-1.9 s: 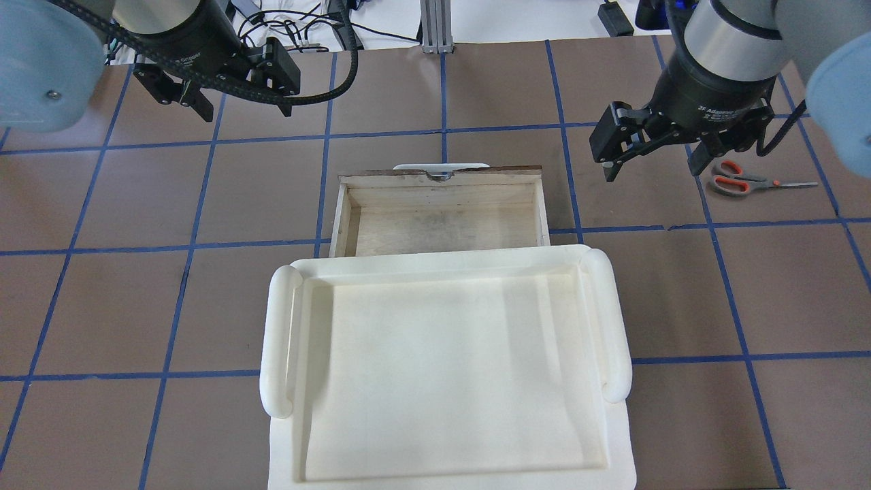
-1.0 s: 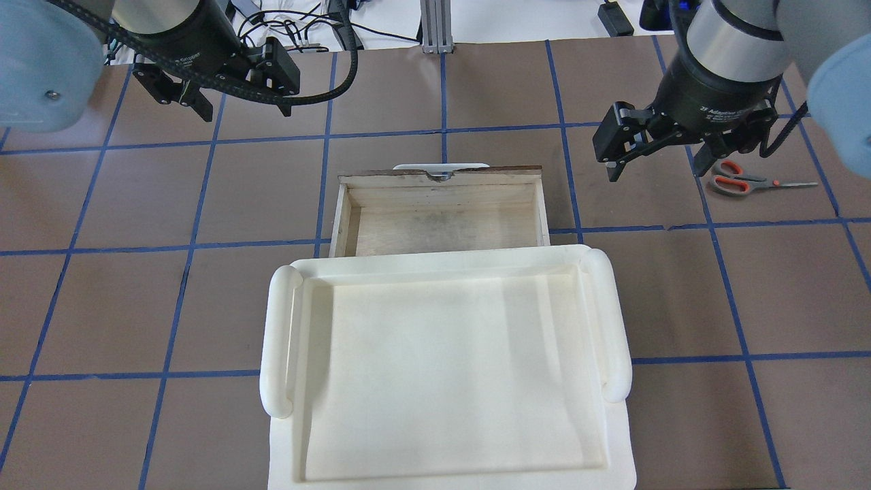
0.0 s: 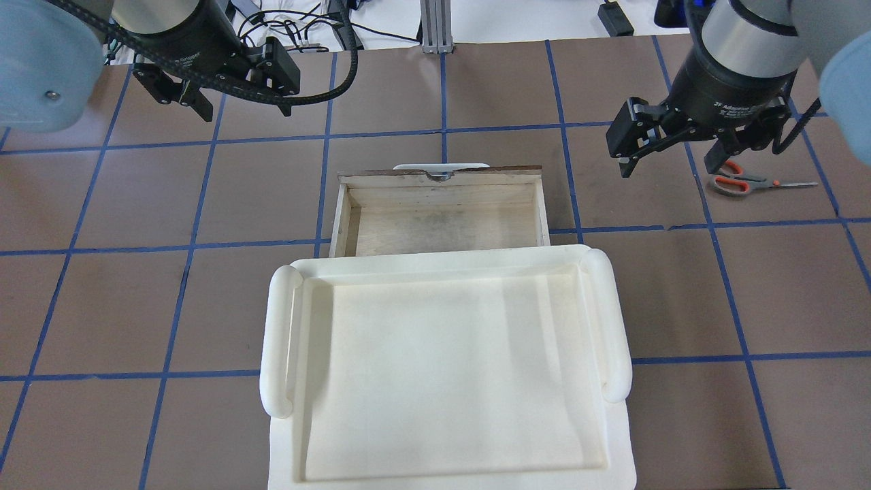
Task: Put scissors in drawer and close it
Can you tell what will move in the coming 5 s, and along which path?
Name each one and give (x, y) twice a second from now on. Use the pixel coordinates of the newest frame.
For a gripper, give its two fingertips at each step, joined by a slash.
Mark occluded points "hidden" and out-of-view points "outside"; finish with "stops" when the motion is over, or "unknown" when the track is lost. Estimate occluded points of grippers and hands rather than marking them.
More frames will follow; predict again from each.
robot's right gripper: (627, 170)/(705, 166) (666, 163)/(737, 146) (709, 149)/(756, 108) (766, 137)/(794, 89) (789, 147)/(798, 99) (790, 169)/(784, 124) (786, 179)/(772, 136) (790, 195)/(775, 154) (789, 196)/(774, 157) (781, 203)/(765, 165) (773, 204)/(760, 170)

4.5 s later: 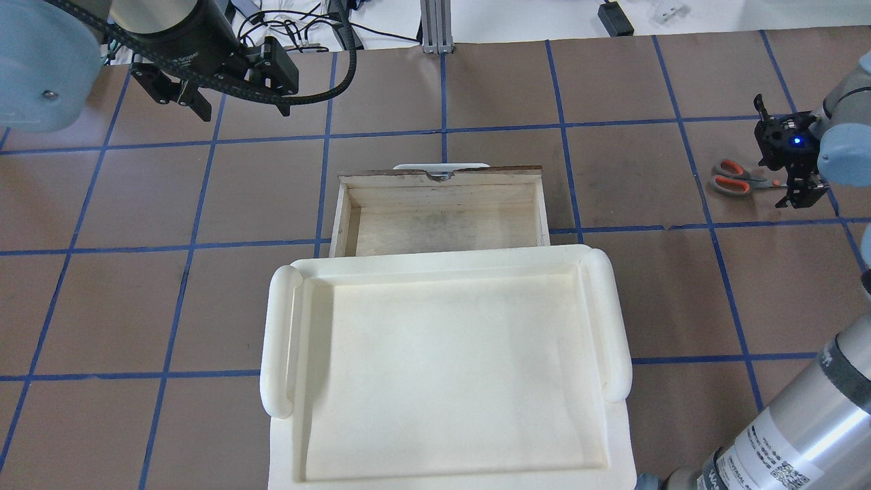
orange and grey scissors: (755, 180) (759, 180) (763, 180) (766, 172) (755, 154) (707, 137) (620, 146) (554, 165) (495, 198) (447, 221) (435, 231)
robot's right gripper: (781, 204)/(765, 165) (773, 204)/(760, 170) (767, 193)/(762, 181) (772, 177)/(770, 171) (771, 156)/(768, 151) (723, 144)/(720, 138) (631, 159)/(630, 153) (551, 186)/(552, 179) (494, 226)/(495, 219) (459, 237)/(460, 230) (446, 242)/(447, 234)

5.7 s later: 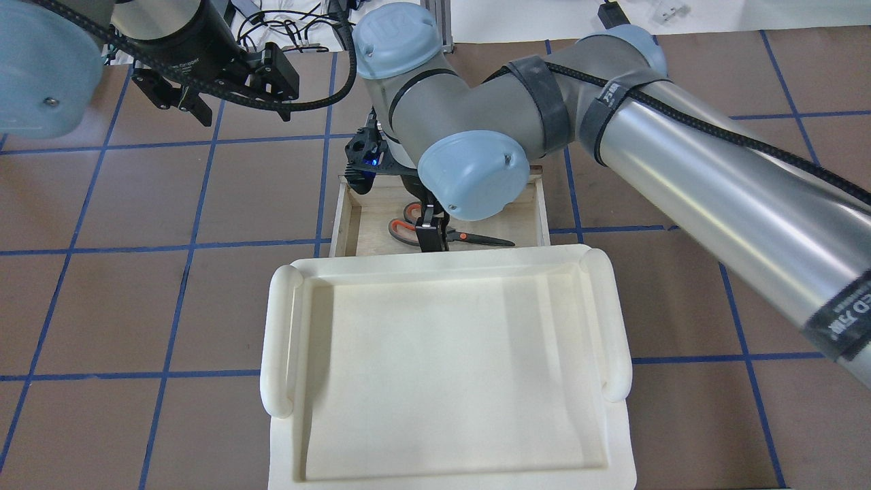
robot's left gripper: (212, 119)/(284, 114) (212, 119)/(284, 114) (212, 119)/(284, 114) (220, 124)/(290, 120) (231, 128)/(299, 125) (254, 157)/(316, 154) (278, 172)/(335, 171) (325, 152)/(379, 147) (377, 146)/(426, 134) (408, 143)/(455, 129) (414, 156)/(460, 146)
robot's right gripper: (443, 249)/(452, 202) (476, 198)/(509, 150) (558, 130)/(619, 101) (584, 126)/(654, 105) (593, 127)/(665, 112) (597, 125)/(669, 117) (597, 128)/(669, 124) (597, 132)/(669, 127) stops

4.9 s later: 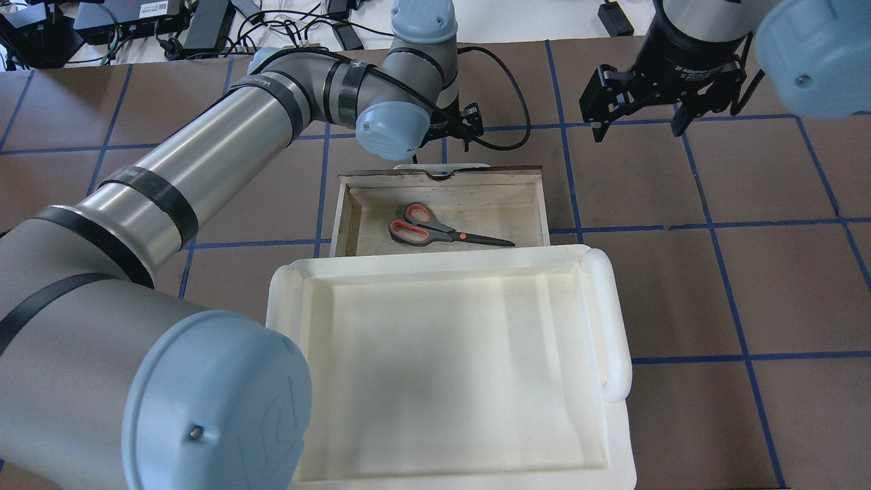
orange and grey scissors: (441, 230) (441, 230) (441, 230) (438, 231) (436, 236) (434, 242) (431, 260) (429, 271) hidden hidden hidden
wooden drawer with white handle: (441, 218) (441, 218) (441, 218) (438, 219) (437, 224) (437, 230) (436, 248) (434, 260) (440, 302) hidden hidden
robot's left gripper: (414, 153)/(460, 143) (411, 166)/(458, 160) (410, 170)/(456, 167) (417, 176)/(464, 173) (416, 176)/(464, 174) (415, 179)/(465, 176) (413, 192)/(465, 190) (403, 215)/(456, 214) (397, 243)/(454, 243) (396, 265)/(453, 266) (394, 240)/(450, 239)

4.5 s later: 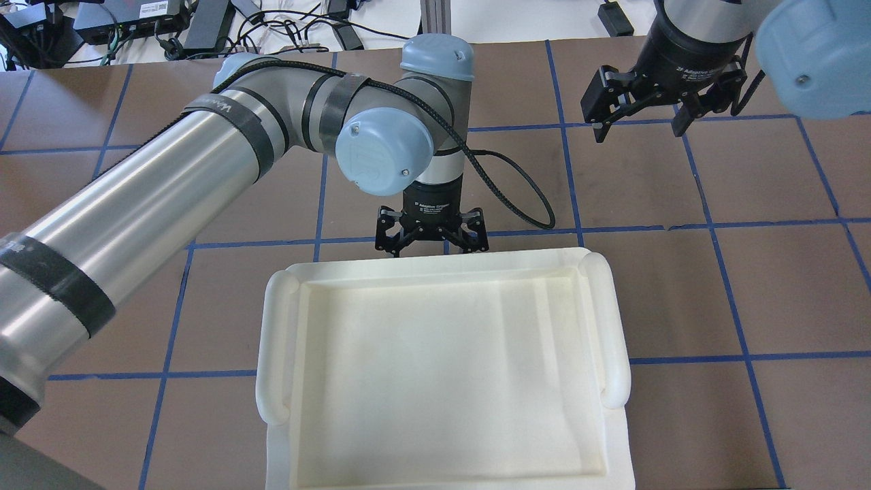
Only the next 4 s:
robot's left gripper: (396, 265)/(453, 266) (394, 239)/(450, 238) (383, 204)/(443, 201) (360, 172)/(433, 169) (311, 165)/(388, 158) (200, 150)/(278, 141) (173, 161)/(251, 158) (178, 147)/(254, 145) (169, 106)/(246, 104)

